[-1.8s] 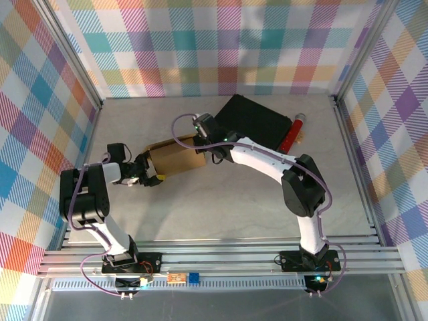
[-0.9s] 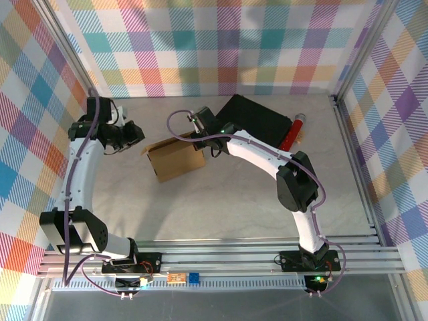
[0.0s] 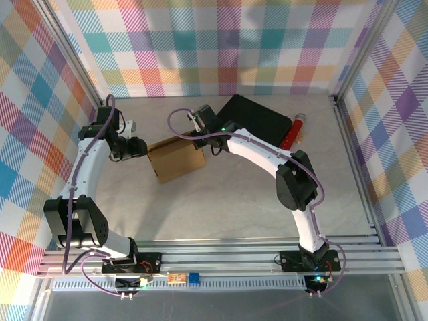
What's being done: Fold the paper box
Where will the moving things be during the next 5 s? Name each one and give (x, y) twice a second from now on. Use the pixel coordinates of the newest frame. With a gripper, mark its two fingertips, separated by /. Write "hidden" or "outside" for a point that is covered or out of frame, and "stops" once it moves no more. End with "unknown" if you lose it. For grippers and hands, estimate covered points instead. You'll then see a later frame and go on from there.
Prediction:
brown cardboard box: (177, 157) (177, 157) (177, 158) (177, 159) (177, 160) (178, 160) (179, 159) (181, 160) (183, 161) stops
robot's left gripper: (137, 155)/(145, 153) (141, 153)/(146, 152) (145, 152)/(147, 152) (146, 151)/(146, 151) (147, 151)/(147, 151) (149, 151)/(149, 151) (151, 148)/(151, 148) (153, 152)/(153, 152) (154, 152)/(154, 152) stops

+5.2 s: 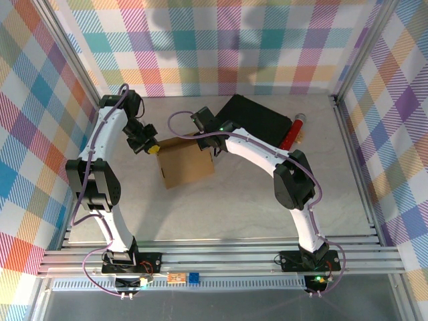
brown cardboard box: (185, 160) (186, 160) (188, 161) (191, 163) (193, 165) (192, 163) (190, 162) (192, 164) (195, 166) (199, 168) (201, 170)
robot's left gripper: (157, 151)/(157, 151) (158, 151)/(158, 151) (159, 150)/(159, 150) (162, 162)/(162, 162) (165, 162)/(165, 162) (164, 155)/(164, 155) (162, 152)/(162, 152) (162, 151)/(162, 151) (168, 162)/(168, 162) (170, 165)/(170, 165) (171, 166)/(171, 166)
robot's right gripper: (205, 137)/(205, 137) (206, 136)/(206, 136) (207, 136)/(207, 136) (207, 139)/(207, 139) (209, 139)/(209, 139) (209, 137)/(209, 137) (209, 138)/(209, 138) (209, 139)/(209, 139) (211, 141)/(211, 141) stops

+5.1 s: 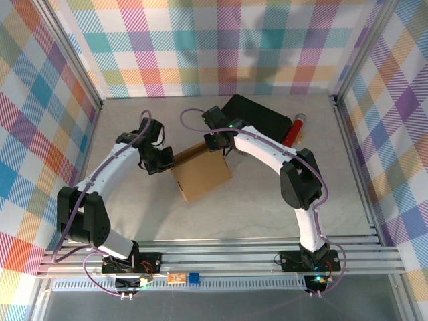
brown cardboard box: (201, 171) (204, 170) (201, 173) (200, 175) (199, 176) (198, 177) (198, 178) (197, 180) (195, 181) stops
robot's left gripper: (171, 167)/(171, 167) (172, 167)/(172, 167) (171, 167)/(171, 167) (170, 167)/(170, 167) (169, 166)/(169, 166) (170, 169)/(170, 169) (169, 169)/(169, 169) (166, 170)/(166, 170) (164, 171)/(164, 171) (161, 173)/(168, 172) (157, 176)/(171, 172)
robot's right gripper: (213, 143)/(215, 142) (212, 143)/(218, 141) (213, 144)/(220, 143) (214, 145)/(223, 143) (218, 136)/(232, 143) (213, 151)/(223, 172) (211, 152)/(218, 172) (213, 158)/(217, 172) (213, 160)/(217, 172) stops

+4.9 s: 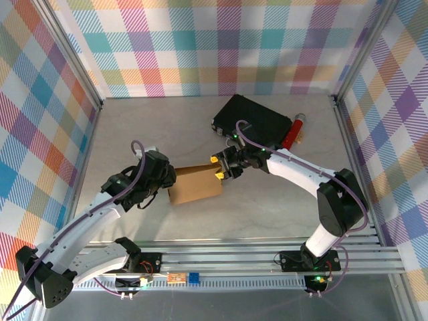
robot's left gripper: (157, 175)/(170, 172) (159, 182)/(176, 173) (162, 182)/(168, 164) (169, 186)/(170, 170) (169, 185)/(168, 176) (169, 187)/(168, 182) (169, 187)/(169, 184) (169, 187)/(169, 184) (169, 187)/(169, 185) (170, 188)/(170, 184) (170, 195)/(171, 190)
robot's right gripper: (213, 163)/(217, 173) (213, 164)/(216, 172) (213, 164)/(216, 173) (213, 165)/(216, 173) (212, 166)/(216, 173) (213, 168)/(216, 175) (215, 171)/(220, 180) (218, 172)/(224, 181) (222, 175)/(225, 179) (224, 177)/(225, 179) (224, 183)/(226, 185)

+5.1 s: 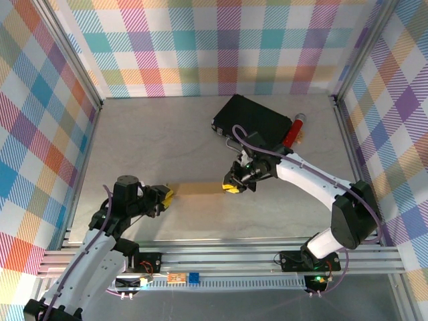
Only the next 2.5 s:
brown cardboard box: (196, 188) (200, 178) stops
robot's left gripper: (171, 198)/(172, 194) (167, 228)/(170, 222) (143, 163)/(160, 143) (116, 188)/(141, 180) (122, 182)/(146, 177) (125, 162)/(148, 157)
robot's right gripper: (226, 187)/(228, 189) (240, 204)/(246, 207) (274, 144)/(300, 153) (284, 168)/(311, 169) (278, 164)/(301, 163) (283, 157)/(305, 157)

